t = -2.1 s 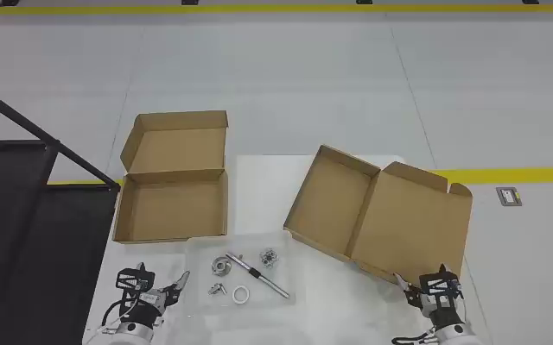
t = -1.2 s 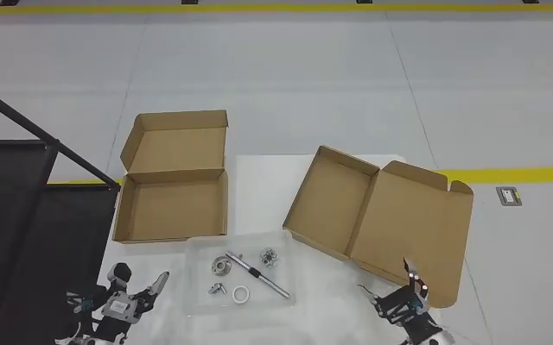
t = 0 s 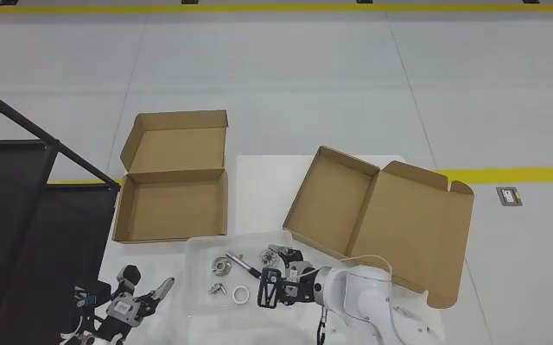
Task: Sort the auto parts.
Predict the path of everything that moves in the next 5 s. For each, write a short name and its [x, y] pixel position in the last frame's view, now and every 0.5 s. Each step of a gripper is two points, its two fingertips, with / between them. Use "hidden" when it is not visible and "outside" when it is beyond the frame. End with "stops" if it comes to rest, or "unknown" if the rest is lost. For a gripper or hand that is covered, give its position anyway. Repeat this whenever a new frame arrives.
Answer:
round silver slotted hub: [269, 257] [269, 257] [269, 257] [269, 257] [259, 259] [255, 255] [296, 207] [323, 188] [327, 192] hidden [327, 194]
robot's right gripper: [265, 303]/[275, 242] [270, 305]/[276, 246] [265, 293]/[266, 240] [265, 286]/[268, 239] [251, 272]/[252, 249] [245, 276]/[247, 250] [288, 194]/[306, 182] [315, 191]/[332, 186] [306, 192]/[341, 183] [265, 212]/[304, 179] [245, 274]/[264, 223]

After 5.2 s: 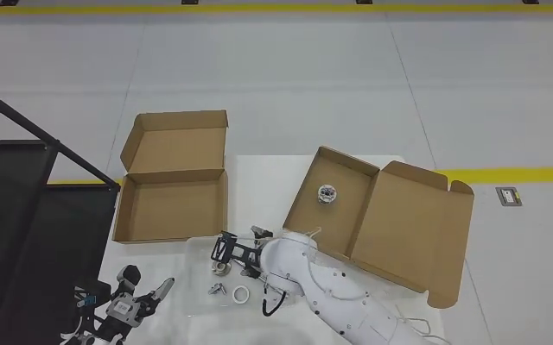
metal rod with black band: [257, 275] [245, 293] [235, 307] [235, 307] [235, 307] [240, 300] [248, 289] [254, 281] stops
white ring: [241, 295] [227, 305] [216, 312] [216, 312] [216, 312] [221, 307] [227, 300] [232, 295] stops
round metal flange: [221, 266] [212, 273] [204, 279] [204, 279] [204, 279] [206, 276] [210, 271] [213, 268] stops
small metal elbow fitting: [218, 289] [206, 297] [196, 303] [196, 303] [196, 303] [201, 299] [208, 293] [211, 289] stops
clear plastic tray: [243, 274] [231, 289] [221, 300] [221, 300] [221, 300] [225, 295] [230, 287] [234, 282] stops
robot's left gripper: [132, 268]/[176, 284] [132, 268]/[176, 284] [132, 268]/[176, 284] [125, 271]/[168, 295] [122, 270]/[165, 292] [121, 268]/[164, 290] stops
robot's right gripper: [242, 278]/[260, 228] [238, 278]/[253, 234] [222, 282]/[242, 228] [230, 289]/[248, 236] [240, 287]/[256, 243] [248, 263]/[248, 262] [254, 254]/[254, 253] [246, 261]/[253, 229] [230, 306]/[241, 253] [241, 290]/[248, 269] [242, 290]/[251, 270]

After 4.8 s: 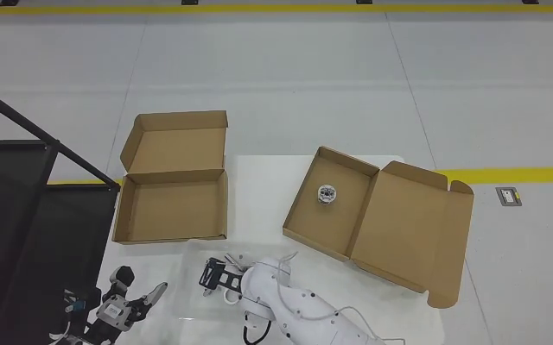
metal rod with black band: [254, 279] [254, 279] [250, 277] [244, 275] [235, 269] [240, 238] [292, 215] [348, 204] [348, 205] [346, 209] [342, 209]
robot's right gripper: [240, 292]/[249, 270] [244, 288]/[253, 269] [247, 288]/[253, 273] [243, 277]/[244, 273] [227, 265]/[229, 261] [225, 259]/[227, 255] [320, 204]/[324, 204] [348, 199]/[351, 200] [345, 205]/[348, 206] [339, 203]/[355, 209] [327, 191]/[345, 193]

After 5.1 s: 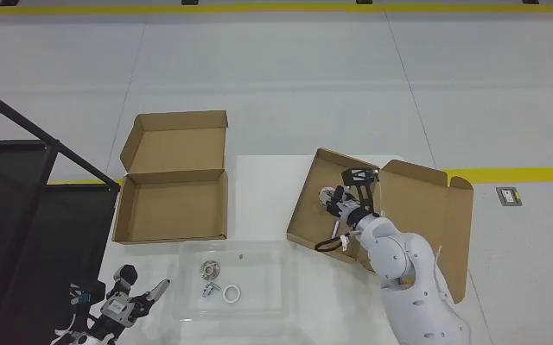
white ring: [232, 294] [232, 294] [232, 294] [232, 294] [232, 294] [232, 294] [232, 294] [226, 290] [223, 274] [242, 256] [292, 240]
robot's right gripper: [316, 194]/[336, 193] [242, 264]/[266, 230] [227, 295]/[252, 245] [227, 306]/[246, 254] [231, 294]/[239, 271] [229, 296]/[236, 276] [232, 295]/[236, 280] [223, 282]/[223, 281] [225, 267]/[225, 267] [228, 265]/[228, 265] [300, 234]/[300, 234]

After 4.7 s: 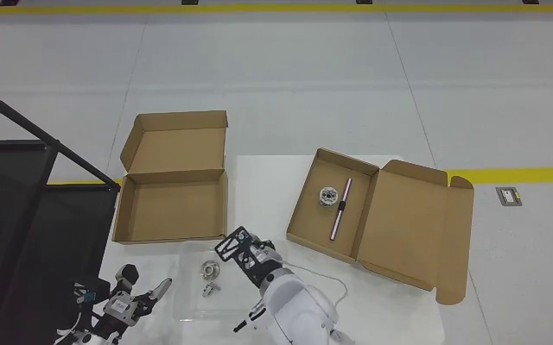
white ring: [251, 249] [306, 234] [309, 222] [312, 221] [316, 220] stops
robot's left gripper: [131, 267]/[174, 284] [131, 267]/[174, 284] [131, 267]/[174, 284] [131, 267]/[174, 284] [131, 267]/[174, 284] [131, 267]/[174, 284] [149, 263]/[193, 297] [198, 267]/[224, 320] [199, 262]/[225, 312] [210, 258]/[230, 289] [203, 259]/[224, 287]
robot's right gripper: [245, 241]/[245, 240] [311, 231]/[312, 231] [313, 220]/[314, 220] [303, 219]/[325, 216] [284, 228]/[314, 219] [255, 253]/[307, 224] [249, 292]/[298, 244] [257, 325]/[308, 269] stops

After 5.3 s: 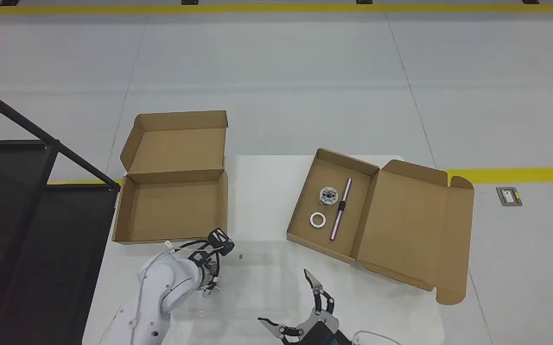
round metal flange: [210, 270] [210, 270] [212, 268] [213, 266] [181, 241] [161, 220] [155, 204] [159, 205] [163, 207] stops
robot's left gripper: [204, 262]/[221, 282] [204, 262]/[219, 279] [210, 266]/[216, 272] [218, 265]/[223, 273] [162, 228]/[171, 233] [157, 223]/[166, 228] [150, 201]/[159, 202] [159, 205]/[167, 206] [148, 189]/[178, 195] [172, 219]/[199, 250] [196, 258]/[211, 315]

